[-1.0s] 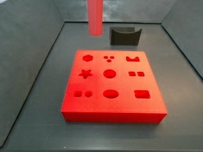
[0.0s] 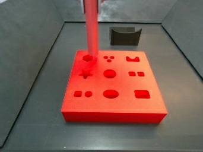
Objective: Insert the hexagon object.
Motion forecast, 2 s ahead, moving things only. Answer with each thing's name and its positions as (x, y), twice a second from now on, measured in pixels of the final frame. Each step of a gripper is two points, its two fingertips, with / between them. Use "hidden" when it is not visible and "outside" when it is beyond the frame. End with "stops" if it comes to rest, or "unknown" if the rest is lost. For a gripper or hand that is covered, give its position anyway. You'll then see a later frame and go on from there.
red hexagonal peg: (92, 27) (90, 33) (83, 33) (81, 42) (79, 48)
red block with shaped holes: (112, 83) (112, 83) (112, 83) (109, 82) (107, 82)
robot gripper: (84, 13)/(99, 13) (82, 22)/(97, 22) (75, 22)/(90, 22) (72, 31)/(87, 31) (70, 39)/(84, 39)

